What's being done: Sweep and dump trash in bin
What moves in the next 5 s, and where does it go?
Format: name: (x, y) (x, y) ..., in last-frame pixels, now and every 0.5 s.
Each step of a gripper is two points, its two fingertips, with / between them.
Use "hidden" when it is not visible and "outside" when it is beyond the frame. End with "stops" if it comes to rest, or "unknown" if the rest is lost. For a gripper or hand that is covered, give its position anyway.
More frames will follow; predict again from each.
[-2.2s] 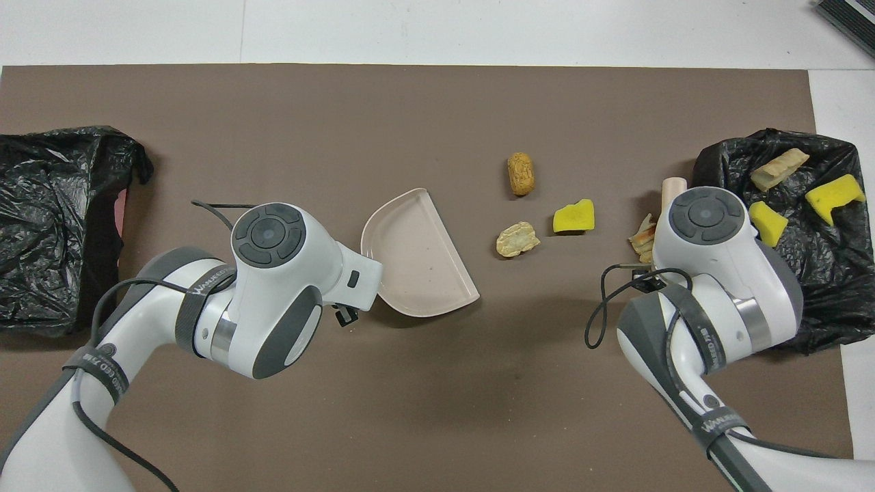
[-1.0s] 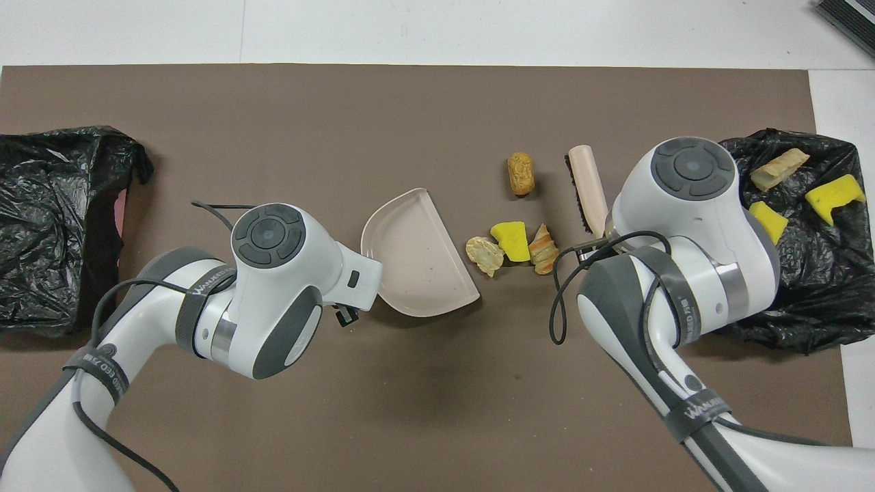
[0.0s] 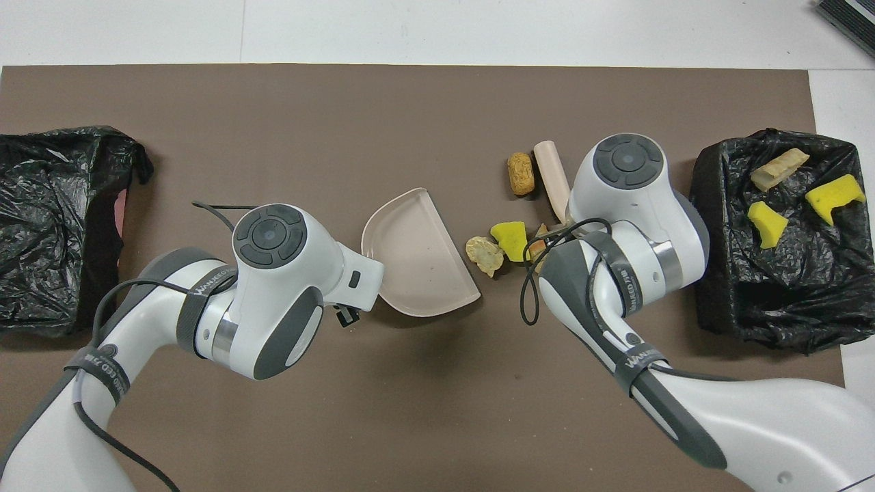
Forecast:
beige dustpan: (401, 267) (401, 267) (401, 272) (401, 276) (401, 276) (400, 274) (399, 271) (396, 265) (381, 247) (311, 220) (161, 188)
beige hand brush: (571, 223) (484, 258) (521, 243) (562, 227) (645, 241) (578, 272) (525, 282) (507, 278) (531, 275) (502, 298) (434, 351)
brown oval nugget: (521, 174) (390, 247) (396, 274) (407, 294) (407, 294) (407, 292) (400, 290) (391, 286) (379, 268) (317, 241) (179, 207)
yellow and green sponge piece: (510, 241) (484, 273) (484, 276) (485, 277) (485, 277) (485, 276) (458, 278) (424, 275) (409, 252) (343, 217) (198, 171)
pale yellow food scrap: (484, 254) (462, 275) (459, 288) (457, 298) (457, 298) (457, 296) (447, 297) (434, 294) (424, 271) (364, 232) (229, 182)
orange striped croissant piece: (543, 246) hidden hidden (543, 256) (543, 256) (524, 255) (475, 255) (421, 251) (402, 231) (331, 198) (179, 157)
robot's left gripper: (347, 299)/(339, 284) (347, 299)/(339, 284) (346, 300)/(339, 284) (341, 303)/(335, 287) (342, 303)/(336, 288) (342, 303)/(336, 288) (342, 303)/(336, 288) (344, 302)/(336, 288) (326, 286)/(315, 274) (249, 260)/(234, 250) (115, 252)/(98, 246)
robot's right gripper: (550, 258)/(539, 265) (507, 278)/(498, 287) (553, 258)/(542, 268) (668, 264)/(656, 270) (648, 309)/(634, 311) (569, 312)/(555, 314) (488, 324)/(475, 327) (524, 303)/(512, 305) (552, 304)/(539, 306) (491, 350)/(476, 352) (444, 392)/(430, 393)

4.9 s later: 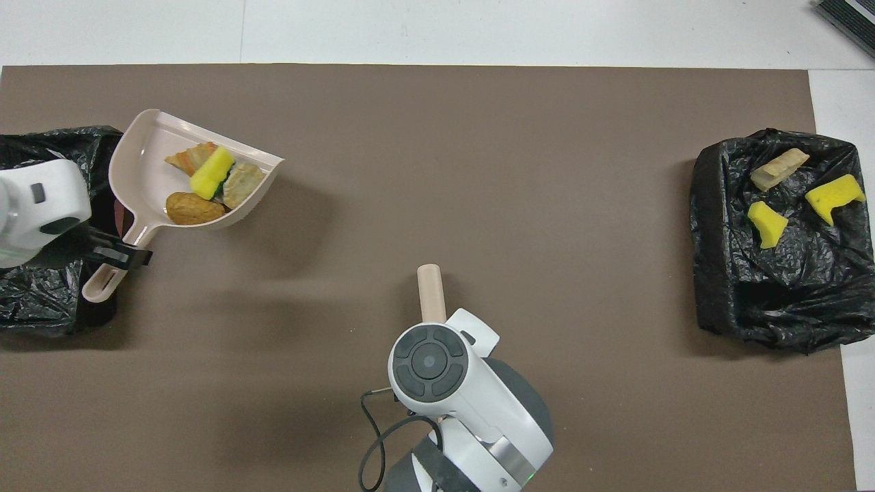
beige dustpan: (175, 189) (76, 181) (3, 230) hidden hidden hidden (80, 162) (224, 156) (361, 153) (415, 184) (426, 198)
brown oval nugget: (193, 208) (93, 205) hidden hidden (11, 250) stops
yellow and green sponge piece: (212, 172) (114, 166) hidden (8, 220) (35, 197) (38, 198) hidden hidden (38, 198) stops
pale yellow food scrap: (242, 183) (145, 178) (11, 243) (20, 240) (23, 185) (26, 186) hidden hidden (26, 186) stops
orange striped croissant piece: (193, 159) (93, 151) hidden hidden (55, 245) (59, 256) stops
robot's left gripper: (134, 254)/(116, 248) outside outside outside outside outside (38, 213)/(16, 202) (275, 213)/(254, 210) (404, 226)/(386, 226) (415, 248)/(398, 247) (429, 250)/(413, 250)
robot's right gripper: (449, 390)/(435, 391) (437, 393)/(415, 393) (472, 368)/(416, 371) (565, 309)/(503, 322) (702, 256)/(638, 271) (802, 248)/(733, 264) (850, 238)/(776, 252) stops

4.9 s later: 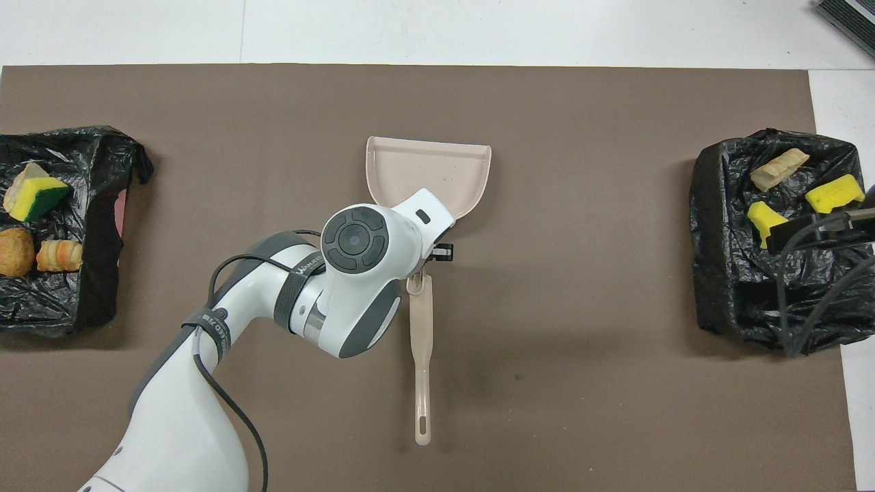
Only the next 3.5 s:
robot's left gripper: (429, 251)/(413, 250) (429, 240)/(399, 242) (369, 202)/(317, 211) (240, 219)/(178, 222) (142, 253)/(69, 252) (105, 259)/(23, 257) stops

